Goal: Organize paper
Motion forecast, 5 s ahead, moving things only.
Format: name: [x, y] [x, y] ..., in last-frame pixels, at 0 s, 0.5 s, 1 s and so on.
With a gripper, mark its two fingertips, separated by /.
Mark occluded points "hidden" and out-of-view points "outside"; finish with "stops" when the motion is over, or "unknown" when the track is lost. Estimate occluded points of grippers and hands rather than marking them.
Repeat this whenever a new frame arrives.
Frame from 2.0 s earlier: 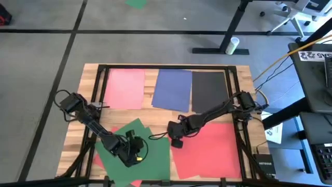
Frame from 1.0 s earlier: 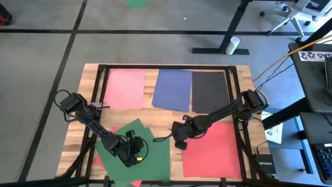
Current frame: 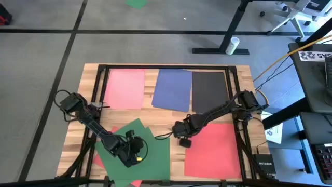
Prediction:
red paper stack: [212, 150] [212, 150] [213, 150] [213, 150] [214, 150] [214, 150] [217, 149] [217, 149] stops
right gripper: [187, 135]/[188, 132] [186, 145]/[187, 141] [189, 155]/[189, 146] [191, 160]/[191, 148] [192, 161]/[191, 145] [191, 159]/[190, 144] [196, 159]/[195, 144] [196, 158]/[195, 143] [197, 153]/[197, 136] [198, 148]/[198, 130] [199, 146]/[200, 127]

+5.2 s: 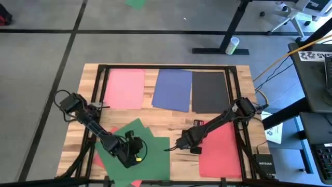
green paper sheets: [136, 154] [136, 154] [136, 154] [136, 153] [135, 150] [134, 149] [134, 147] [133, 145] [133, 145] [134, 142] [137, 138]
loose red paper sheets: [125, 157] [125, 157] [125, 157] [125, 157] [125, 157] [125, 157] [126, 156] [126, 154] [126, 154] [128, 151] [132, 146]
left gripper: [132, 152]/[130, 154] [133, 151]/[131, 154] [133, 155]/[131, 158] [128, 162]/[126, 165] [123, 164]/[121, 166] [122, 164]/[120, 167] [125, 163]/[122, 166] [127, 161]/[125, 163] [127, 160]/[125, 163] [130, 156]/[128, 159] [135, 152]/[133, 155]
right gripper: [200, 146]/[201, 127] [194, 148]/[195, 130] [184, 150]/[184, 136] [173, 150]/[173, 139] [170, 147]/[171, 138] [169, 155]/[168, 148] [169, 155]/[169, 150] [168, 151]/[167, 146] [170, 153]/[168, 149] [174, 157]/[170, 155] [173, 158]/[169, 156]

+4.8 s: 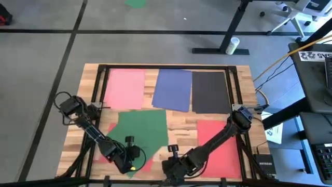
loose red paper sheets: [130, 148] [133, 145] [135, 142] [134, 141] [135, 142] [135, 142] [133, 146] stops
left gripper: [133, 153]/[131, 156] [137, 150]/[134, 153] [138, 148]/[136, 151] [137, 148]/[135, 151] [138, 149]/[136, 152] stops
right gripper: [175, 157]/[171, 156] [170, 158]/[165, 157] [166, 156]/[161, 156] [163, 153]/[158, 153] [165, 155]/[161, 155] [164, 154]/[160, 154] [163, 152]/[159, 152] [163, 154]/[159, 154] [162, 152]/[158, 153] [162, 155]/[157, 156] [162, 155]/[158, 156]

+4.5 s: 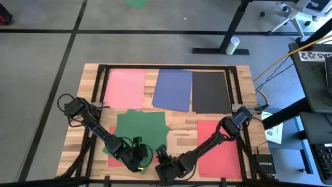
loose red paper sheets: [134, 146] [134, 146] [134, 146] [134, 146] [134, 146] [134, 146] [134, 146] [134, 146] [134, 147] [136, 150] [141, 152]
right gripper: [162, 155]/[157, 156] [162, 155]/[158, 156] [163, 155]/[158, 156] [162, 152]/[158, 153] [163, 154]/[158, 155] [158, 150]/[153, 151] [158, 152]/[154, 154] [158, 154]/[155, 156] [158, 156]/[155, 157] [158, 155]/[156, 157] [161, 154]/[159, 156]

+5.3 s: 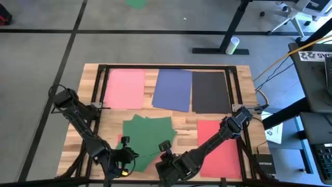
green paper sheets: [144, 141] [149, 140] [154, 140] [154, 140] [154, 140] [141, 138] [136, 137] stops
loose red paper sheets: [143, 153] [149, 154] [157, 155] [157, 155] [158, 155] [149, 153] [145, 152] stops
left gripper: [139, 155]/[138, 156] [137, 156]/[136, 158] [137, 156]/[136, 158] [140, 154]/[139, 156] [136, 150]/[135, 153] [123, 149]/[121, 151] [118, 148]/[116, 151] [118, 148]/[117, 151] [122, 148]/[121, 151] [124, 150]/[123, 153] [125, 151]/[123, 154]
right gripper: [162, 154]/[160, 156] [172, 149]/[170, 151] [180, 149]/[177, 150] [181, 150]/[178, 151] [182, 151]/[178, 152] [189, 154]/[182, 155] [188, 156]/[180, 157] [182, 156]/[174, 157] [179, 155]/[170, 156] [177, 153]/[168, 154] [175, 151]/[166, 152]

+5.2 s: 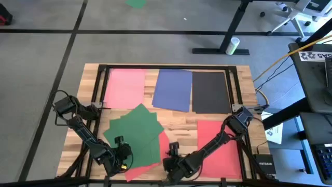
right gripper: [174, 151]/[165, 152] [174, 150]/[165, 151] [181, 155]/[173, 157] [179, 153]/[170, 154] [173, 149]/[164, 150] [170, 150]/[162, 151] [167, 151]/[160, 153] [165, 149]/[159, 152] [164, 145]/[160, 149] [167, 148]/[164, 151] [170, 151]/[167, 153]

